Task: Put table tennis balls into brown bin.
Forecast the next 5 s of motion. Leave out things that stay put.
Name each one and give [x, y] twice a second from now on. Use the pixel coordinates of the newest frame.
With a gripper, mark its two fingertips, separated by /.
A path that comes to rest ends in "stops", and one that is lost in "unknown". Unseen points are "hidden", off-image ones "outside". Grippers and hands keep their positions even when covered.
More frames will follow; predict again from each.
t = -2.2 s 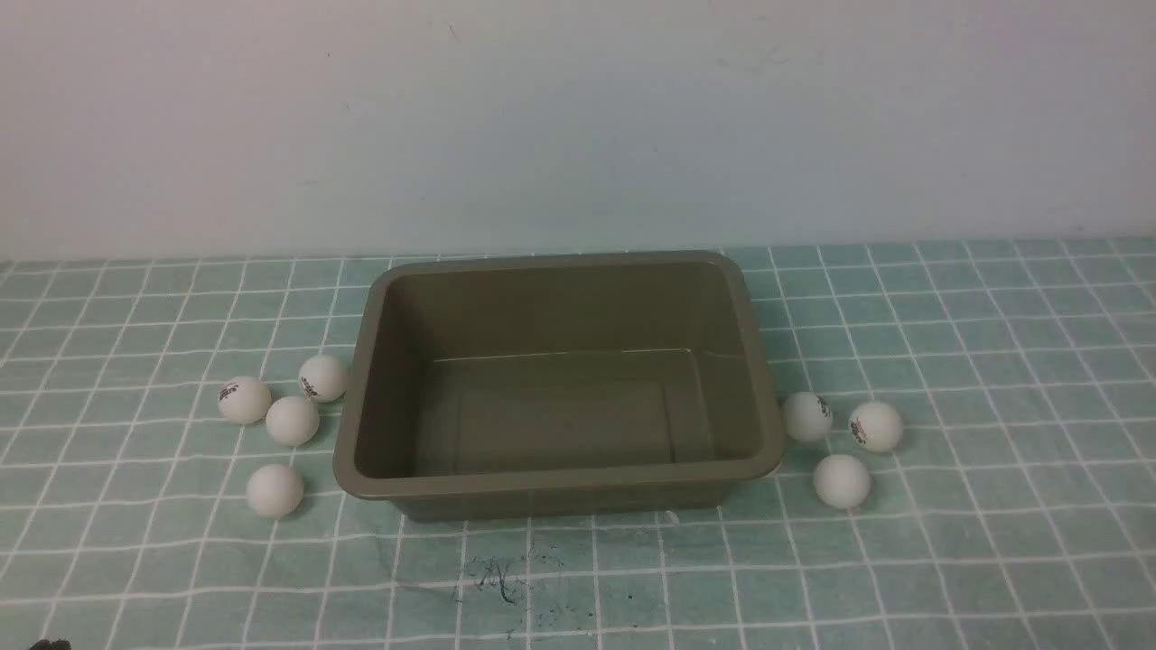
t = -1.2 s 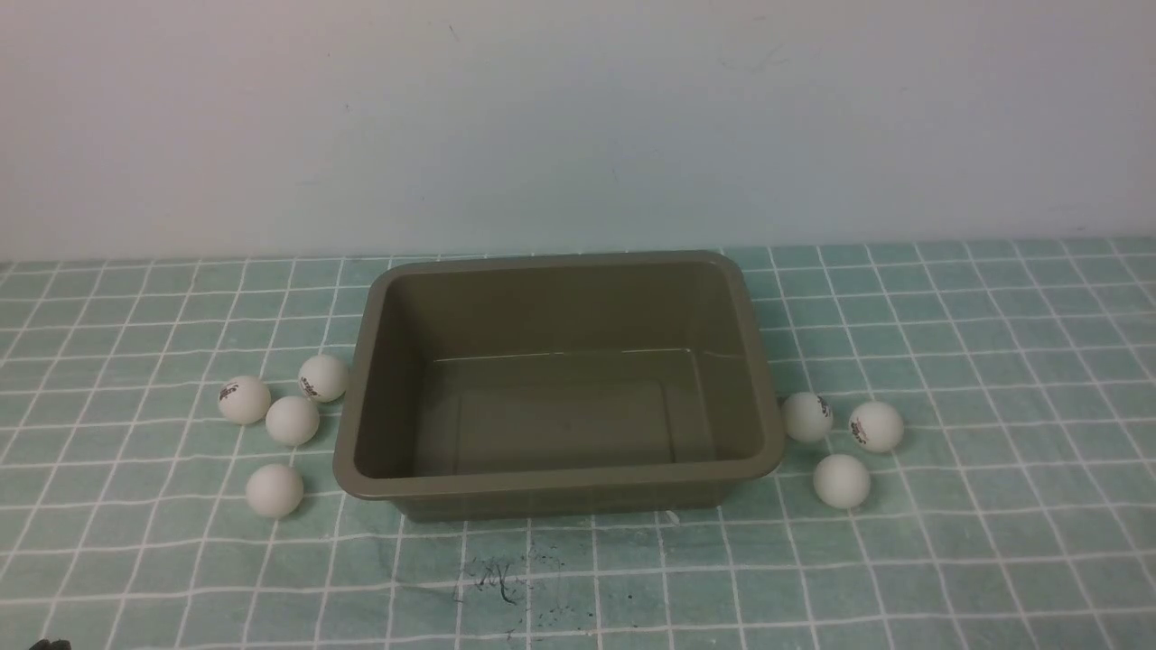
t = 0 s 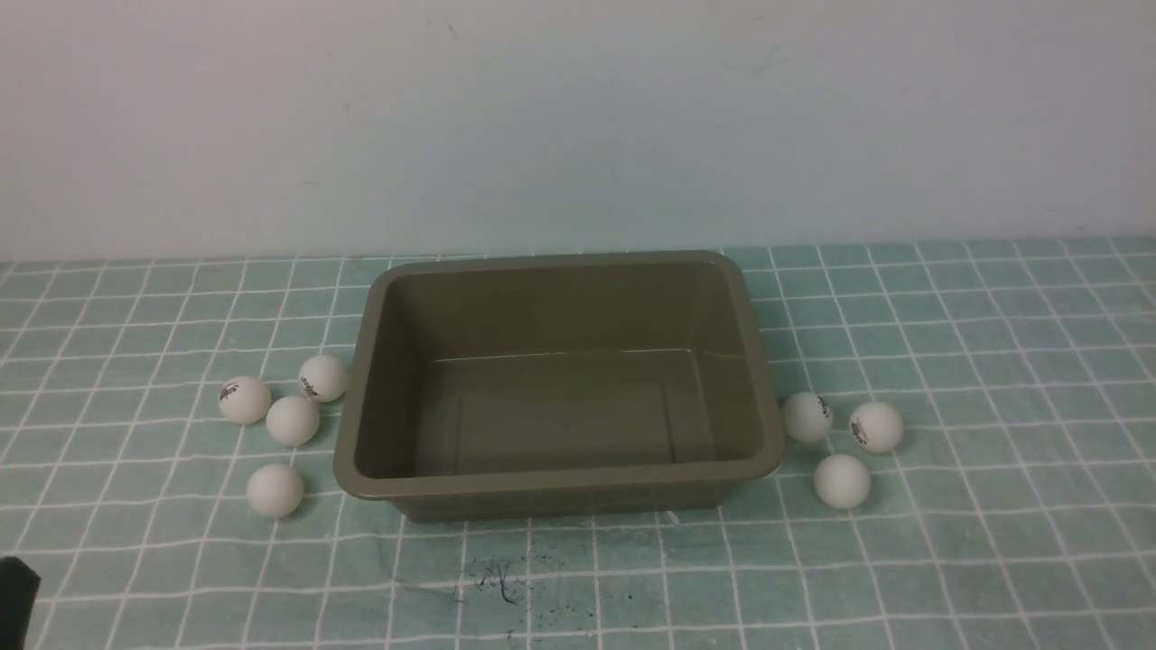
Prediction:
white table tennis ball: [275, 489] [275, 489] [275, 489] [275, 489] [258, 466] [229, 428] [404, 411] [486, 432] [537, 411] [571, 387] [593, 378]
white table tennis ball: [876, 426] [876, 426] [876, 426] [876, 426] [876, 426] [876, 426] [880, 427] [826, 348] [683, 376] [596, 428] [573, 425]
white table tennis ball: [244, 399] [244, 399] [244, 399] [244, 399] hidden hidden [244, 399] [244, 399] [244, 399] [223, 360] [336, 351]
robot's left gripper: [18, 589]/[18, 589] outside [172, 560]/[172, 560] [242, 487]/[247, 487] [245, 483]/[305, 484] [220, 431]/[269, 432] [414, 369]/[459, 374] [227, 249]/[236, 249] [171, 371]/[207, 363] [209, 401]/[249, 392] [318, 297]/[359, 294]
robot's right gripper: outside outside [1134, 379]/[1136, 379] [1072, 356]/[1077, 356] [1046, 289]/[1085, 290] [927, 350]/[993, 347] [862, 411]/[919, 408] [872, 385]/[917, 383] [624, 325]/[673, 310] [890, 202]/[941, 185] [861, 450]/[902, 442]

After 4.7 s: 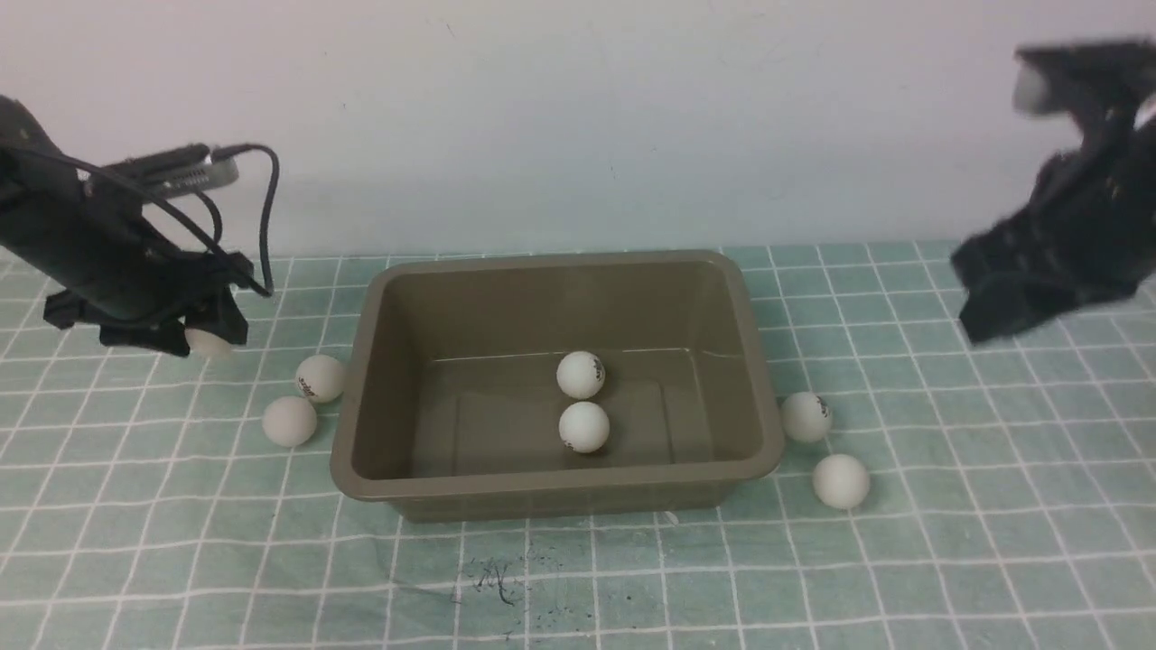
white table tennis ball: [580, 374] [602, 380] [603, 398] [600, 417] [605, 428] [598, 422] [591, 415] [593, 402] [596, 385] [588, 391] [546, 416]
white table tennis ball: [583, 426] [566, 425] [564, 437] [564, 451] [555, 442] [549, 437] [549, 441] [509, 463] [495, 477] [505, 474] [495, 469]
white table tennis ball: [209, 334] [420, 363] [484, 389] [526, 415] [444, 422] [443, 430] [430, 473] [428, 482] [426, 487] [425, 485] [424, 472]
white table tennis ball: [842, 480] [842, 480] [760, 440] [665, 394] [677, 348] [679, 347] [679, 347] [679, 347] [679, 347] [668, 348] [614, 357]
white table tennis ball: [293, 421] [293, 421] [293, 421] [293, 421] [217, 358] [439, 338] [556, 352] [598, 353] [612, 350] [608, 357] [549, 363]
white table tennis ball: [807, 417] [807, 417] [807, 417] [807, 417] [807, 417] [807, 417] [871, 271] [746, 356] [681, 410] [663, 411] [597, 404]
white table tennis ball: [323, 377] [323, 377] [323, 377] [323, 377] [323, 377] [323, 377] [323, 377] [308, 379] [255, 325] [411, 295] [496, 411]
brown plastic bin: [560, 385] [560, 385] [560, 385] [560, 385] [560, 385] [560, 385] [560, 385] [560, 385] [560, 385] [548, 385] [501, 386]
robot's left gripper: [199, 343]/[242, 334] [412, 342]/[454, 348] [220, 257]/[222, 257] [262, 397]/[308, 403] [203, 366]/[245, 370] [417, 317]/[463, 325] [263, 215]/[263, 215] [278, 350]/[323, 344] [249, 343]/[291, 344] [407, 300]/[453, 308] [337, 190]/[345, 191]
robot's right gripper: [971, 331]/[993, 328] [815, 473]/[880, 457] [831, 323]/[879, 316] [667, 249]/[733, 237] [950, 294]/[953, 294] [789, 408]/[851, 409] [839, 279]/[883, 283] [627, 278]/[688, 264] [960, 289]/[961, 289] [764, 429]/[812, 431] [730, 449]/[766, 446]

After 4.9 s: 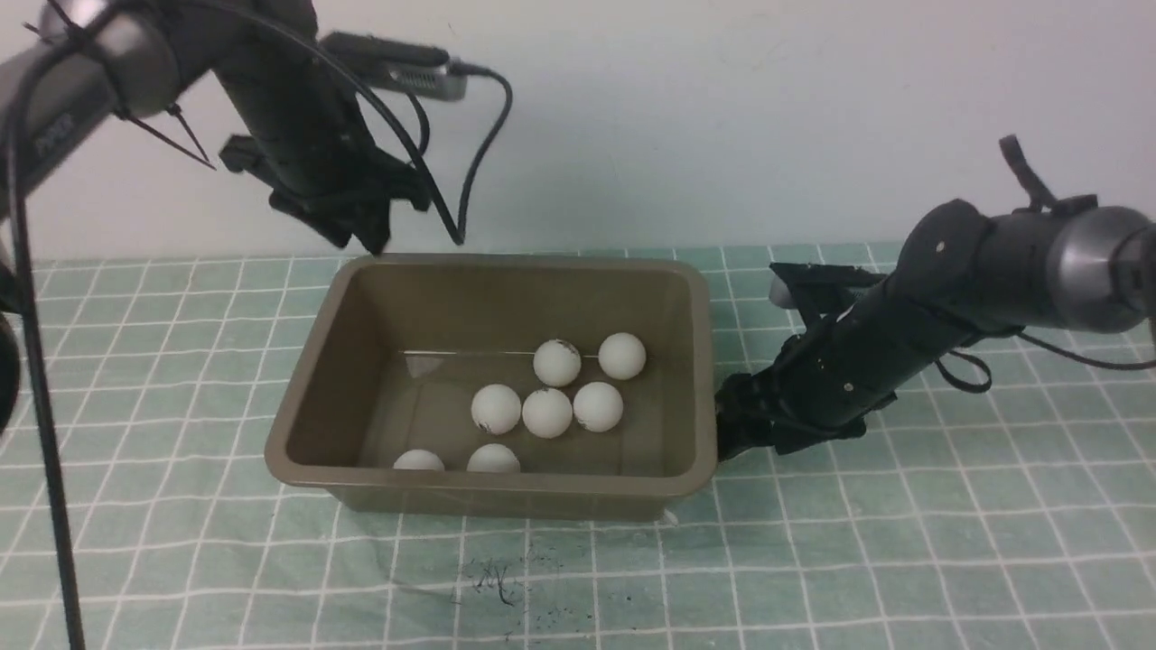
white table tennis ball: [547, 412] [540, 431] [536, 435] [530, 431] [525, 430] [524, 430] [534, 428] [548, 425] [561, 423] stops
white table tennis ball: [493, 469] [501, 469] [499, 469] [494, 465] [490, 464] [489, 464] [500, 463] [513, 461] [527, 459] stops
white table tennis ball: [419, 473] [442, 469] [444, 469] [441, 468] [438, 469] [437, 469] [448, 471] [462, 473] [476, 475] stops
white table tennis ball: [621, 356] [584, 360] [551, 363] [543, 358] [545, 356] [547, 356] [555, 354] [566, 352] [576, 351] stops
white table tennis ball: [556, 363] [520, 363] [491, 361] [461, 361] [448, 361] [446, 361] [468, 359] [495, 357] [522, 354] [530, 354] [532, 354]
white table tennis ball: [598, 406] [592, 397] [578, 404] [566, 400] [559, 396] [558, 395] [575, 380] [596, 360] [617, 340] stops
white table tennis ball: [497, 408] [491, 425] [488, 428] [482, 425] [475, 424] [473, 424] [488, 416] [506, 405] [524, 394] [537, 390] [550, 389]
white table tennis ball: hidden [708, 352] hidden hidden [719, 309] [651, 215] [579, 255] [509, 334] [440, 414] [428, 429] [431, 428]
brown plastic bin: [500, 386] [503, 386] [502, 386] [493, 382] [486, 381] [484, 381] [501, 380] [523, 378] [545, 376] stops
robot's left gripper: [354, 239]/[385, 246] [121, 162]/[121, 162] [121, 207]/[121, 207] [120, 208]/[120, 208] [121, 208]/[121, 208] [86, 159]/[86, 159] [195, 367]/[195, 367] [332, 391]/[332, 391] [224, 205]/[224, 205] outside [13, 449]/[13, 449]
robot's right gripper: [717, 450]/[773, 446] [794, 309]/[794, 309] [718, 303]/[762, 301] [670, 285]/[723, 287] [671, 305]/[705, 302] [665, 145]/[706, 153] [581, 212]/[639, 200] outside outside outside outside

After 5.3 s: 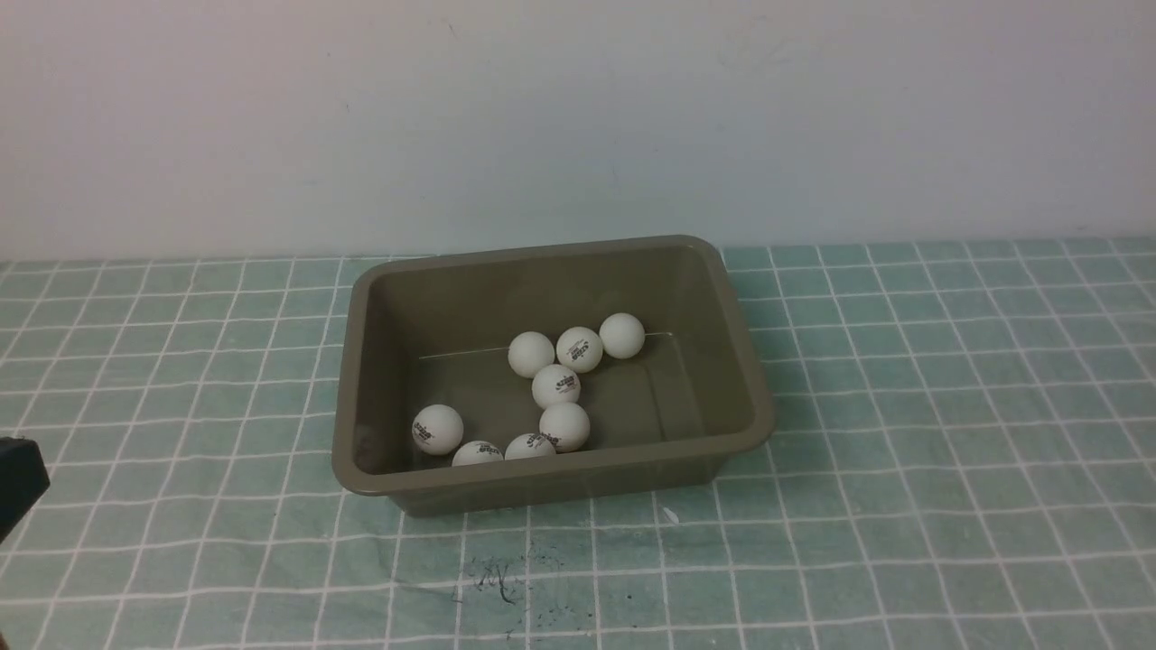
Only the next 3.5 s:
white table tennis ball: [531, 354] [520, 355] [503, 357] stops
robot's left gripper: [19, 460]/[19, 460] outside outside stops

